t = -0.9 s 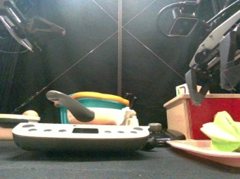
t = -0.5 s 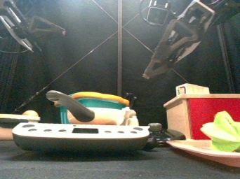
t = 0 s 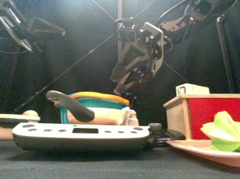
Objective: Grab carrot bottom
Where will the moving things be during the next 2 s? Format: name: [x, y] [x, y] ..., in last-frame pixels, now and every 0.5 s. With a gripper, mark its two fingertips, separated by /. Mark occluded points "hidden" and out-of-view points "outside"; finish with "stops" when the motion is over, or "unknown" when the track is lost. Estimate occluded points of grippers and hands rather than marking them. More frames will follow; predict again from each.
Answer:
right gripper: [113, 80]/[117, 93] [107, 95]/[112, 103] [102, 111]/[108, 112] [98, 117]/[105, 116] [94, 107]/[105, 106]

